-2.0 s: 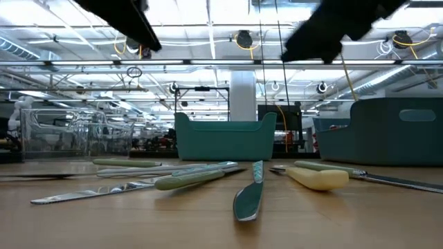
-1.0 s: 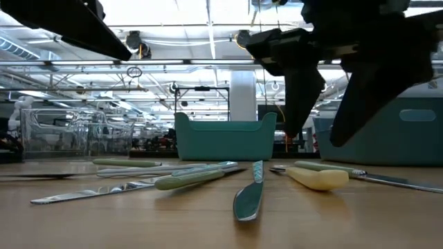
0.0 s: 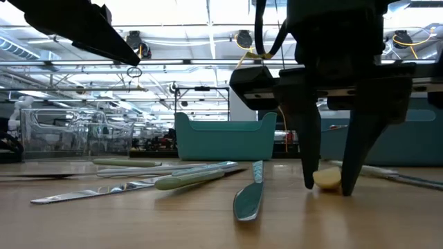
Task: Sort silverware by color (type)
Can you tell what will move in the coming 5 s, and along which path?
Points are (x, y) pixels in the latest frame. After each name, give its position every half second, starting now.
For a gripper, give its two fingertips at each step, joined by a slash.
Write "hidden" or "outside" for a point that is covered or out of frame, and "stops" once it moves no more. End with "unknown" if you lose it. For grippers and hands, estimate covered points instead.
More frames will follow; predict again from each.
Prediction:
yellow-handled knife: (328, 176) (282, 160) (281, 119) (276, 75) (265, 38) (248, 36) (260, 16) (278, 7) (280, 8) (283, 5) (286, 3)
green-handled knife: (392, 176) (404, 176) stops
robot's left gripper: (141, 63)/(134, 56) (139, 62)/(133, 55) (148, 66)/(144, 61) (165, 72)/(166, 70) (177, 46)/(174, 35) (217, 29)/(221, 14) outside outside outside outside outside
robot's right gripper: (329, 196)/(308, 192) (275, 164)/(259, 158) (222, 86)/(218, 85) (213, 59)/(215, 57) outside outside outside outside outside outside outside

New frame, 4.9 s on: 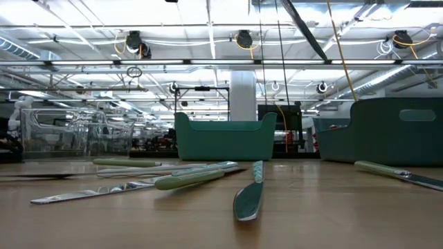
yellow-handled knife: (287, 3) (282, 6) (278, 8) (255, 26) (226, 46) (218, 72) (225, 102) (226, 123) hidden hidden hidden
blue plastic bin: (391, 133) (391, 133) (391, 133) (391, 133) (391, 133) (388, 132) (388, 131) (385, 130) (372, 132) stops
robot's left gripper: outside outside outside (209, 47)/(214, 31) (181, 72)/(182, 62) (183, 70)/(189, 61) (183, 79)/(190, 72) (183, 79)/(191, 72) (182, 80)/(189, 73) (181, 81)/(188, 74) (177, 79)/(182, 69)
robot's right gripper: outside outside outside (234, 27)/(234, 27) (223, 61)/(223, 61) (216, 76)/(216, 75) (225, 108)/(225, 108) (226, 130)/(226, 130) (226, 135)/(227, 133) (228, 106)/(230, 104) (257, 41)/(255, 48)

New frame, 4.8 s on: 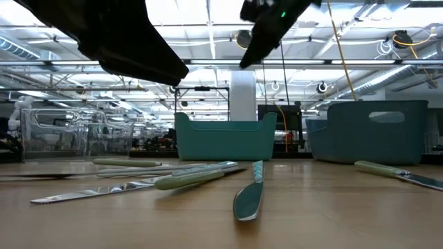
green-handled knife: (158, 164) (158, 164) (158, 164) (158, 164) (158, 164) (158, 164) (159, 164) (159, 164) (162, 161) (168, 154) (173, 146)
robot's left gripper: (180, 81)/(187, 73) (171, 76)/(176, 63) (169, 75)/(174, 61) (171, 91)/(177, 81) (174, 111)/(178, 114) (157, 138)/(147, 147) (147, 162)/(138, 170) (145, 167)/(141, 171) (149, 167)/(147, 168) (147, 166)/(146, 168) (147, 163)/(145, 165)
robot's right gripper: (241, 63)/(242, 66) (280, 25)/(274, 35) (373, 76)/(350, 87) (373, 98)/(355, 102) (357, 84)/(339, 89) (364, 83)/(344, 89) (363, 83)/(344, 88) (363, 83)/(344, 88) (363, 83)/(344, 88) (350, 81)/(335, 85) (344, 80)/(331, 83)

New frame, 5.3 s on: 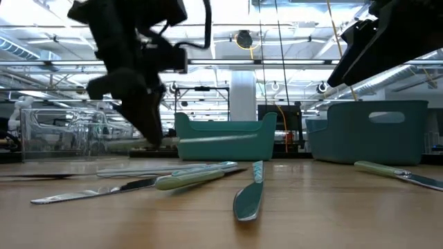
green-handled knife: (176, 141) (189, 119) (202, 96) (208, 86) (209, 83) (214, 78) (214, 78) (206, 86) (209, 90) (194, 81) (177, 71)
robot's left gripper: (162, 143)/(160, 144) (185, 103)/(184, 103) (190, 97)/(188, 97) (188, 94)/(187, 94) (191, 91)/(190, 92) (196, 88)/(195, 88) (197, 87)/(196, 87) (187, 93)/(187, 94) (193, 96)/(192, 98) (195, 99)/(195, 102) (164, 74)/(164, 76)
robot's right gripper: (344, 80)/(331, 83) (317, 76)/(311, 77) (293, 81)/(292, 81) (299, 84)/(297, 87) (315, 37)/(308, 47) (313, 16)/(308, 31) (315, 15)/(309, 29) (339, 11)/(324, 24) (354, 55)/(339, 55) (327, 65)/(318, 56) (329, 69)/(319, 60)

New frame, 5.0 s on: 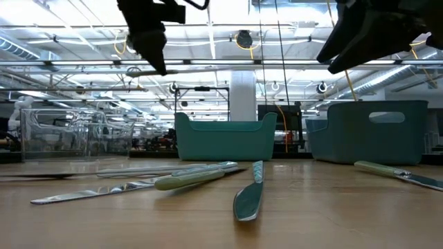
green-handled knife: (177, 71) (132, 83) (104, 101) (91, 114) (89, 119) (87, 127) (80, 158) stops
green-handled knife: (404, 176) (404, 176) (404, 176) (404, 176) (404, 176) (404, 176) (404, 176) (404, 176) (404, 176) (391, 175) (379, 174)
robot's left gripper: (164, 74)/(164, 76) (117, 81)/(119, 82) (88, 108)/(91, 110) (81, 114)/(85, 116) (82, 118)/(86, 120) (82, 117)/(86, 120) (111, 112)/(115, 114) (146, 81)/(149, 80) (153, 62)/(156, 59) (157, 57)/(160, 54) (157, 57)/(159, 54)
robot's right gripper: (329, 69)/(319, 60) (326, 68)/(317, 59) (321, 69)/(314, 60) (322, 69)/(314, 60) (322, 69)/(314, 60) (321, 68)/(313, 60) (317, 64)/(310, 57) (344, 74)/(328, 74) (376, 99)/(351, 97) (396, 164)/(370, 162) (405, 200)/(394, 199)

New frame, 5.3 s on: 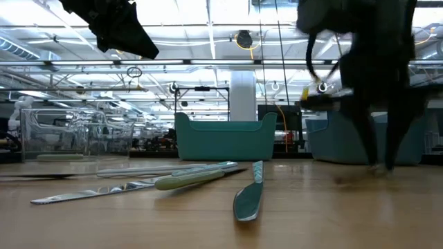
green-handled knife: (371, 173) (370, 183) (369, 183) (367, 181) (358, 179) (357, 187) (368, 194) (370, 196) (354, 191) (283, 175) (267, 178)
silver knife: (252, 191) (252, 191) (252, 191) (252, 191) (253, 192) (256, 197) (256, 199) (256, 199) (253, 197) (238, 190) (237, 186)
green-handled knife: (198, 178) (198, 178) (198, 178) (198, 178) (198, 178) (198, 178) (198, 178) (198, 178) (199, 175) (199, 167) (188, 171)
robot's left gripper: (157, 57)/(159, 54) (157, 57)/(159, 54) (158, 56)/(160, 53) (158, 56)/(160, 53) (158, 56)/(160, 53) (161, 56)/(163, 53) (168, 63)/(170, 61) (169, 62)/(171, 59) (171, 59)/(173, 56) (202, 77)/(203, 74) (212, 98)/(212, 95)
robot's right gripper: (390, 170)/(383, 169) (371, 127)/(371, 127) (383, 149)/(355, 146) (403, 207)/(380, 202) (384, 174)/(376, 173) (355, 118)/(354, 118) (386, 124)/(381, 125) outside/(440, 145) outside/(438, 212) (376, 197)/(376, 197) (355, 191)/(354, 191)

